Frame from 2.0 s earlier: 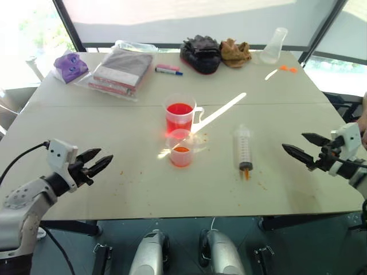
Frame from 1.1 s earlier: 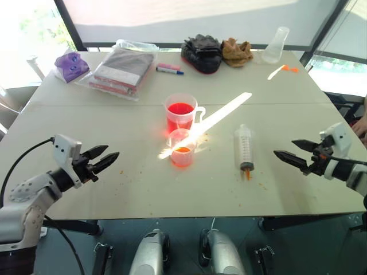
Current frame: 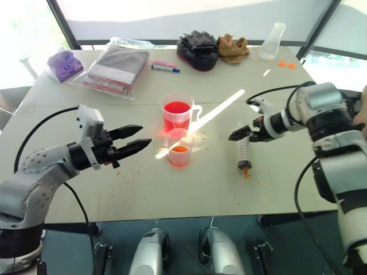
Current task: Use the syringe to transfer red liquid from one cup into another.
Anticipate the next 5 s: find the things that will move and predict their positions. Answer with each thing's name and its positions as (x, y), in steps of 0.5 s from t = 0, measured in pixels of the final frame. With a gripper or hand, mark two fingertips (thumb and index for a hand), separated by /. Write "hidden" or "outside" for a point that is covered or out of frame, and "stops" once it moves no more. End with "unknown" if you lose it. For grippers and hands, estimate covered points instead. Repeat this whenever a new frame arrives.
clear plastic syringe with orange tip: (243, 148) (237, 144) (221, 78) (177, 33) (172, 60) (169, 72) (171, 76) (173, 79) (176, 76) (173, 77) (171, 73)
left gripper: (143, 127)/(152, 139) (139, 126)/(149, 137) (115, 95)/(127, 105) (116, 29)/(129, 39) (145, 16)/(157, 27) (157, 23)/(165, 37) (163, 33)/(168, 46) (169, 43)/(171, 50) (171, 38)/(173, 43) (169, 37)/(171, 43) (160, 43)/(164, 55)
right gripper: (228, 139)/(233, 133) (225, 138)/(230, 131) (212, 72)/(218, 67) (167, 25)/(187, 19) (163, 56)/(181, 49) (159, 68)/(176, 61) (161, 74)/(177, 67) (164, 77)/(179, 70) (166, 75)/(182, 68) (165, 78)/(180, 71) (162, 74)/(178, 67)
human hand: (353, 121)/(355, 128) (341, 128)/(345, 135) outside (345, 122)/(348, 130) stops

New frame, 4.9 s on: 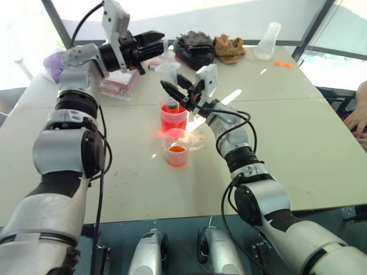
clear plastic syringe with orange tip: (169, 79) (176, 58) (193, 30) (190, 71) (174, 90) (175, 96) (176, 101) (175, 105) (179, 102) (183, 99) (215, 94)
left gripper: (165, 35)/(168, 46) (146, 67)/(152, 78) (129, 62)/(137, 72) (130, 55)/(138, 67) (151, 34)/(158, 48) (163, 44)/(168, 56) (174, 55)/(179, 64) (178, 63)/(182, 71) (180, 64)/(183, 75) (181, 65)/(185, 78) (142, 88)/(147, 96)
right gripper: (160, 81)/(176, 74) (167, 57)/(185, 49) (185, 16)/(206, 15) (179, 68)/(201, 66) (164, 87)/(185, 84) (164, 93)/(184, 89) (165, 99)/(184, 93) (164, 102)/(183, 95) (169, 99)/(188, 92) (173, 96)/(192, 89) (207, 88)/(218, 84)

